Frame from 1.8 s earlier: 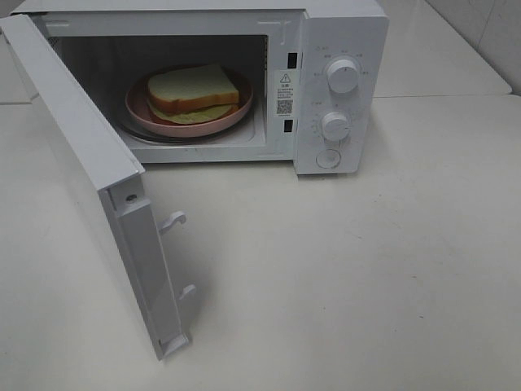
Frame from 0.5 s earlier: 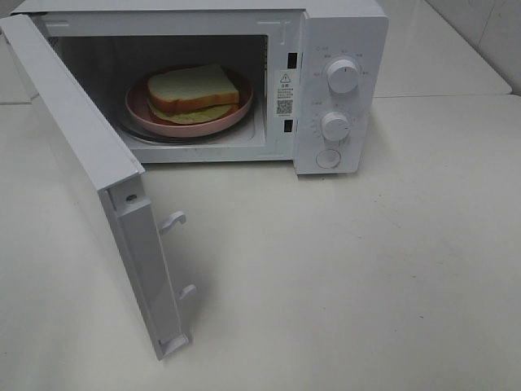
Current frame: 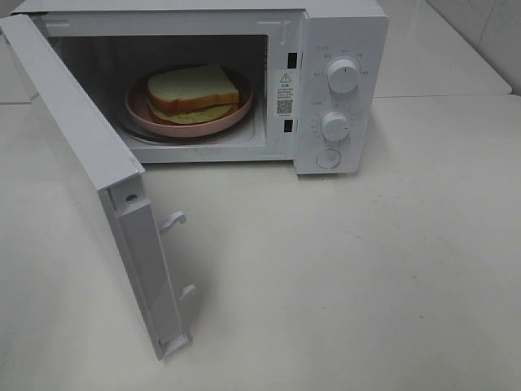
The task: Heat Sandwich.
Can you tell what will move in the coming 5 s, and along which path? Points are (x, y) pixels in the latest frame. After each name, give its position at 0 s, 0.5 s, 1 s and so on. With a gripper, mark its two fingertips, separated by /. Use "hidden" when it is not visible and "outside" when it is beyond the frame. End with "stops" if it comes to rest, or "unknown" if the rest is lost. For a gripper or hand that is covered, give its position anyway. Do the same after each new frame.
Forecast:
microwave door: (94, 173) (94, 173) (94, 173) (94, 173) (94, 173) (106, 161) (136, 131) (165, 101) (165, 99) stops
left gripper: outside outside outside outside (20, 115)/(23, 125) (44, 110)/(47, 120) (96, 99)/(101, 107) (149, 88)/(154, 95) (178, 85)/(184, 90) (200, 82)/(206, 87) (198, 73)/(204, 78)

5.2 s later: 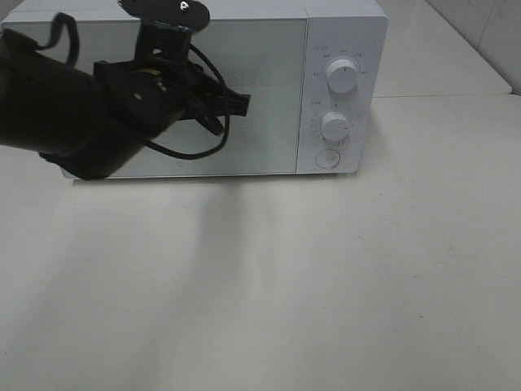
left gripper: (195, 69)/(200, 74) (216, 119)/(219, 127) (218, 161)/(219, 170) (114, 171)/(112, 182) outside outside outside outside outside outside outside

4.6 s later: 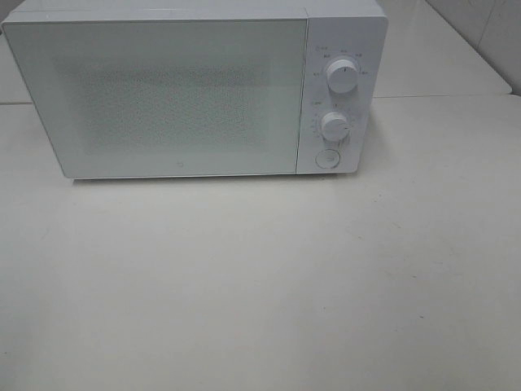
right gripper: outside outside outside outside outside (443, 108)/(447, 97) (360, 113)/(365, 104) (326, 123)/(338, 116) (318, 127)/(346, 122) (310, 130)/(355, 129) (313, 124)/(355, 124)

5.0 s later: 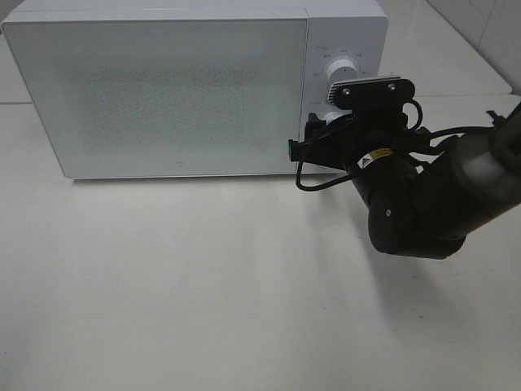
right gripper: (313, 124)/(355, 124) (318, 129)/(348, 127) (321, 123)/(347, 132) (325, 117)/(344, 137) (332, 114)/(336, 140) (334, 113)/(335, 141) (330, 114)/(332, 145) (323, 116)/(327, 151) (322, 128)/(328, 154) (333, 155)/(338, 156) (336, 171)/(341, 163)

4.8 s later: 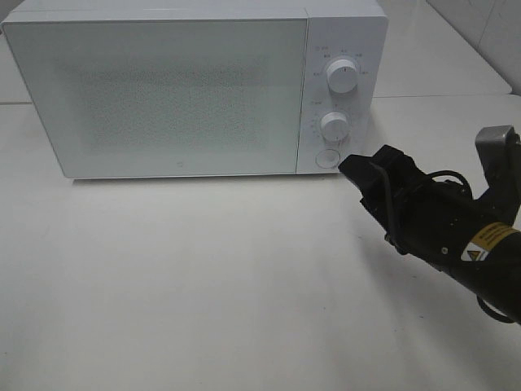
right gripper: (342, 168)/(347, 161) (327, 175)/(332, 167) (326, 191)/(331, 183) (374, 241)/(382, 243) outside outside outside outside outside outside outside

